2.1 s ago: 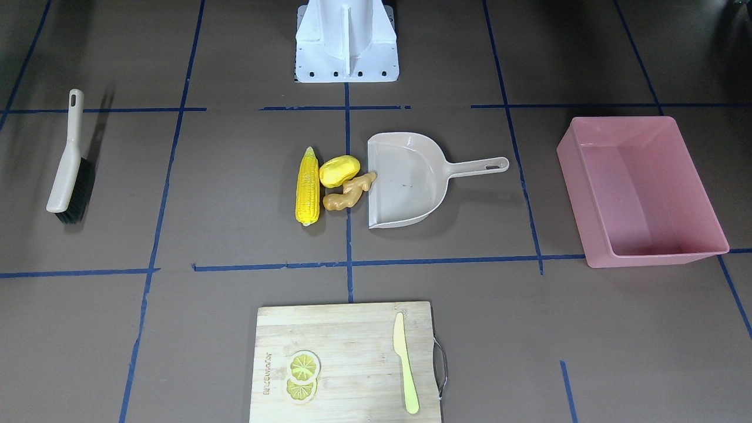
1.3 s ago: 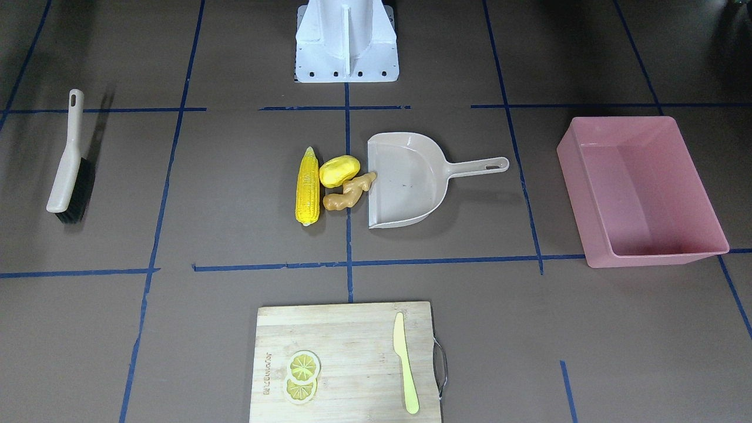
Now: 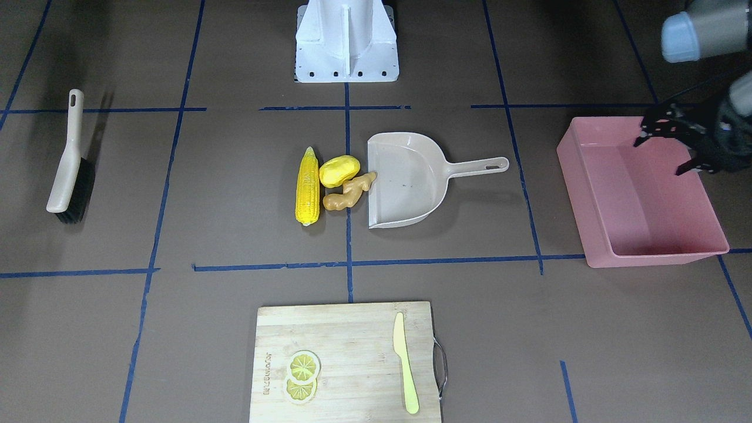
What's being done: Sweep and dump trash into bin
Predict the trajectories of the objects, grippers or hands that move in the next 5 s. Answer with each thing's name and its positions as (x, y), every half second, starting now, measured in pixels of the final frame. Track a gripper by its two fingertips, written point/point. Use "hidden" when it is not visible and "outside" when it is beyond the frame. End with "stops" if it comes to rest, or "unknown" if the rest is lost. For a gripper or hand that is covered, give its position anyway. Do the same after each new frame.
white hand brush with black bristles: (71, 169) (71, 169) (71, 169) (71, 169) (83, 169) (115, 167) (146, 166) (165, 166) (183, 166) (201, 162) (217, 155)
robot's left gripper: (673, 171)/(634, 145) (550, 179)/(518, 146) (524, 174)/(494, 141) (516, 172)/(487, 139) (515, 172)/(486, 138) (506, 171)/(482, 135) (504, 178)/(491, 141) (487, 176)/(481, 140) (474, 178)/(470, 143) (474, 187)/(470, 156) (475, 185)/(472, 164)
robot's right gripper: outside (54, 122)/(8, 129) (87, 125)/(45, 131) (113, 128)/(76, 130) (101, 126)/(87, 126) (127, 119)/(117, 120) (167, 115)/(157, 117) (195, 118)/(184, 121) (202, 119)/(191, 121) (208, 118)/(197, 120) (229, 111)/(218, 113)

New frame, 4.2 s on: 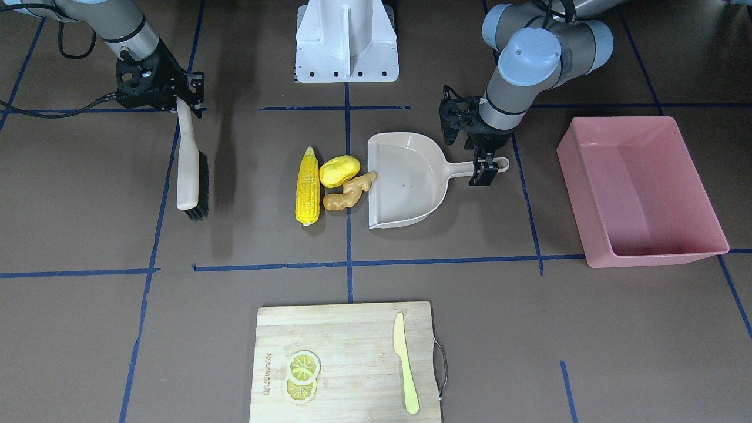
white hand brush with black bristles: (190, 166) (207, 159) (223, 153) (240, 146) (254, 148) (268, 150) (281, 154) (304, 158) (316, 157) (306, 154) (285, 154)
white dustpan: (414, 179) (413, 179) (413, 180) (412, 181) (407, 181) (400, 182) (394, 182) (382, 181) (371, 181) (365, 184) (370, 189)
yellow corn cob: (308, 188) (308, 188) (308, 188) (308, 188) (308, 188) (308, 188) (307, 189) (328, 189) (345, 189) (340, 192) (348, 196)
yellow oval potato: (340, 170) (340, 170) (340, 170) (340, 170) (340, 170) (340, 170) (337, 170) (348, 162) (357, 157) (353, 160) (358, 163)
tan ginger root: (350, 193) (350, 193) (350, 193) (350, 193) (349, 193) (348, 194) (346, 194) (362, 191) (376, 189) (373, 193) (381, 196)
robot's left gripper: (474, 183)/(469, 149) (476, 187)/(472, 158) (474, 181)/(472, 169) (473, 182)/(471, 170) (471, 183)/(469, 171) (463, 183)/(462, 172) (456, 182)/(454, 170) (438, 177)/(436, 166) (432, 177)/(430, 165) (426, 178)/(423, 166) (418, 180)/(414, 168)
robot's right gripper: (203, 118)/(192, 121) (214, 116)/(203, 119) (235, 108)/(225, 110) (249, 98)/(239, 100) (265, 95)/(255, 97) (276, 100)/(266, 101) (286, 108)/(276, 109) (315, 115)/(305, 116) (330, 111)/(320, 113) (328, 106)/(318, 108) (301, 98)/(290, 99)

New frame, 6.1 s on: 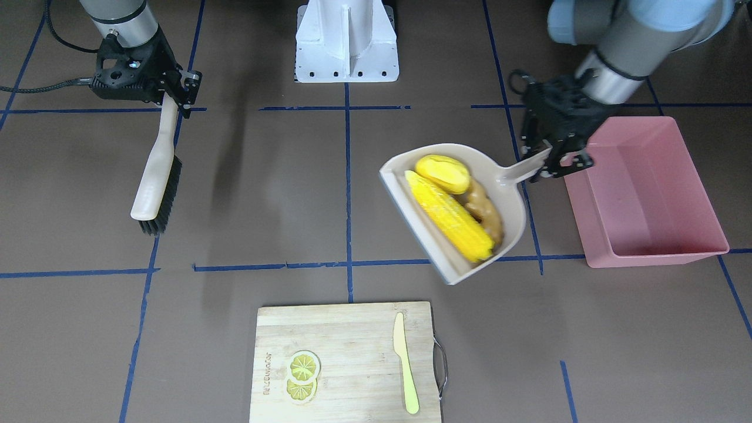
white hand brush with black bristles: (159, 175) (159, 178) (159, 181) (160, 183) (162, 186) (163, 186) stops
white dustpan: (461, 207) (563, 194) (666, 180) (709, 175) (727, 171) (731, 168) (726, 163) (720, 158) (630, 155) (511, 154) (429, 154)
yellow corn cob: (450, 216) (552, 202) (654, 188) (678, 185) (654, 191) (603, 211) stops
yellow oval potato: (443, 174) (542, 162) (641, 150) (689, 146) (711, 147) (691, 148) (652, 151) (612, 154) (602, 155) stops
tan ginger root: (483, 209) (585, 196) (686, 184) (730, 179) (736, 178) (639, 183) (624, 187) (611, 191) stops
robot's left gripper: (523, 182)/(513, 169) (642, 165)/(628, 152) (742, 157)/(729, 144) outside outside outside outside outside (743, 141)/(732, 128) (574, 152)/(570, 138) (483, 160)/(482, 147)
robot's right gripper: (191, 118)/(178, 118) (187, 122)/(174, 122) (189, 125)/(176, 125) (191, 128)/(178, 128) (192, 130)/(180, 130) stops

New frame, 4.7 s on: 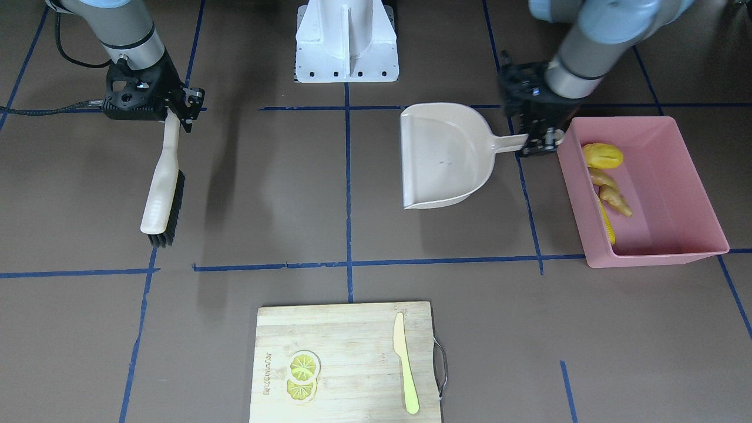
white hand brush with black bristles: (165, 188) (168, 193) (169, 194) (169, 195) (169, 195) (167, 195) (164, 196) (136, 195) (91, 193) (56, 191) (40, 189)
white dustpan: (454, 153) (407, 155) (400, 161) (399, 166) (400, 168) (401, 170) stops
robot's left gripper: (520, 156)/(518, 143) (464, 159)/(463, 146) (458, 164)/(457, 152) (460, 168)/(459, 156) (461, 169)/(459, 157) (462, 170)/(460, 158) (466, 176)/(462, 143) (505, 171)/(496, 137) (589, 182)/(571, 148) (665, 183)/(638, 147) (704, 180)/(674, 143)
robot's right gripper: (192, 132)/(179, 132) (195, 139)/(182, 139) (196, 141)/(183, 141) (196, 141)/(184, 141) (196, 141)/(183, 141) (196, 141)/(184, 141) (194, 141)/(182, 141) (169, 144)/(157, 144) (122, 138)/(110, 138) (85, 142)/(73, 143) (64, 138)/(53, 139)

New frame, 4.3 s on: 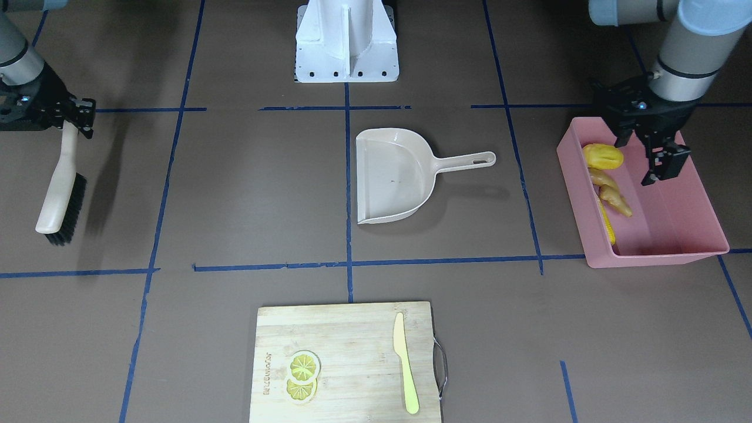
white hand brush with black bristles: (62, 192) (46, 189) (30, 187) (40, 183) (48, 179) stops
robot's left gripper: (640, 183)/(616, 148) (699, 180)/(669, 143) (705, 180)/(674, 143) (704, 180)/(673, 143) (704, 181)/(673, 144) (705, 180)/(673, 143) (728, 179)/(692, 144) outside/(748, 139) outside outside outside
robot's right gripper: (95, 138)/(83, 138) (70, 142)/(59, 143) (60, 134)/(49, 135) (68, 132)/(58, 132) (78, 128)/(64, 129) (85, 126)/(51, 128) (39, 130)/(0, 131) outside outside outside outside

